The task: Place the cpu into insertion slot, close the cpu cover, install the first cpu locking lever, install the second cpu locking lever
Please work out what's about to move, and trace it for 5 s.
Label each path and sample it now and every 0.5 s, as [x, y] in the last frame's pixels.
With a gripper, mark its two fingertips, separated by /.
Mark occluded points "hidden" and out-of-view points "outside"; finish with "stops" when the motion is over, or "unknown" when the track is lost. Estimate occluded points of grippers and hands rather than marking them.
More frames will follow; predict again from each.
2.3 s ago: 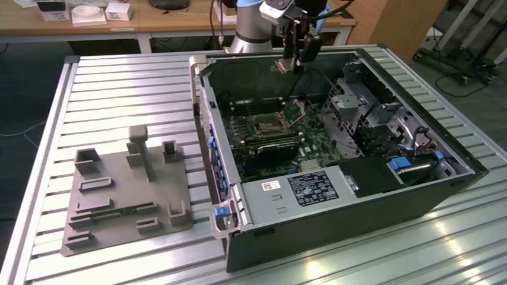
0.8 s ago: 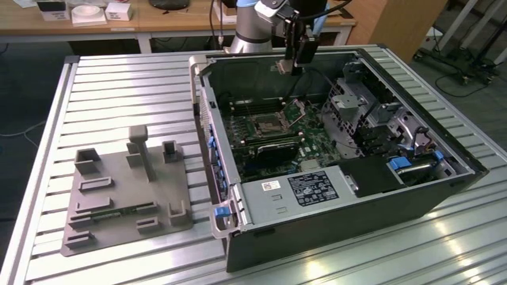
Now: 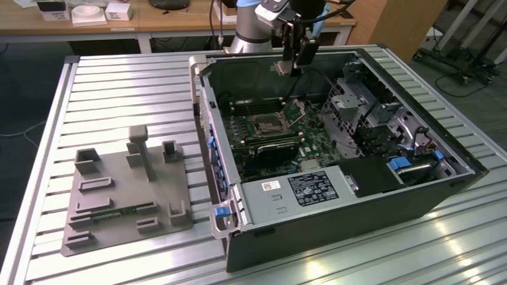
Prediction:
square silver CPU: [286, 67] [286, 67] [286, 67] [286, 68] [285, 70] [284, 73] [283, 76] [282, 80] [280, 83] stops
gripper: [295, 81]/[288, 68] [295, 81]/[288, 68] [295, 81]/[288, 68] [294, 81]/[288, 68] [294, 82]/[286, 70] [293, 85]/[285, 72] [292, 88]/[284, 76] [292, 92]/[283, 79] [291, 95]/[283, 82] stops

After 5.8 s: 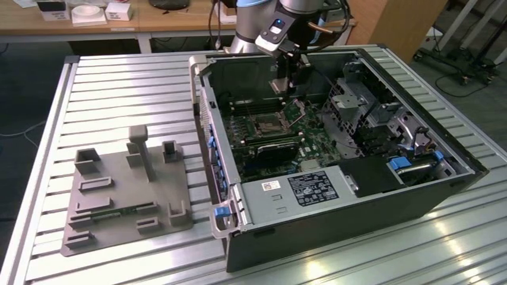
square silver CPU: [280, 85] [279, 87] [277, 89] [276, 91] [275, 93] [273, 96] [272, 99] [271, 102] [270, 105] [269, 107] [269, 110]
gripper: [290, 97]/[282, 84] [289, 99]/[281, 86] [287, 101]/[279, 89] [284, 103]/[277, 90] [283, 106]/[276, 93] [282, 108]/[275, 96] [280, 111]/[274, 98] [278, 113]/[273, 100] [278, 116]/[272, 103] [277, 118]/[271, 106] [276, 121]/[270, 108]

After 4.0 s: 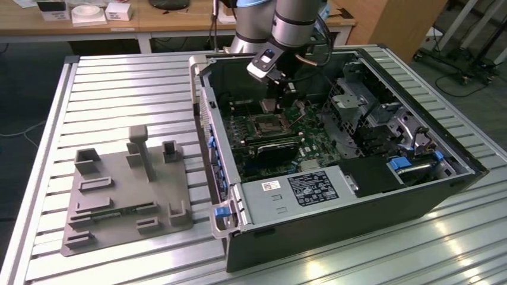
square silver CPU: [270, 105] [269, 107] [269, 110] [269, 111] [269, 113] [269, 114] [269, 116] [269, 118] stops
gripper: [278, 116]/[272, 103] [277, 118]/[271, 106] [276, 121]/[270, 108] [275, 123]/[269, 111] [274, 125]/[268, 112] [274, 125]/[268, 112] [275, 127]/[269, 114] stops

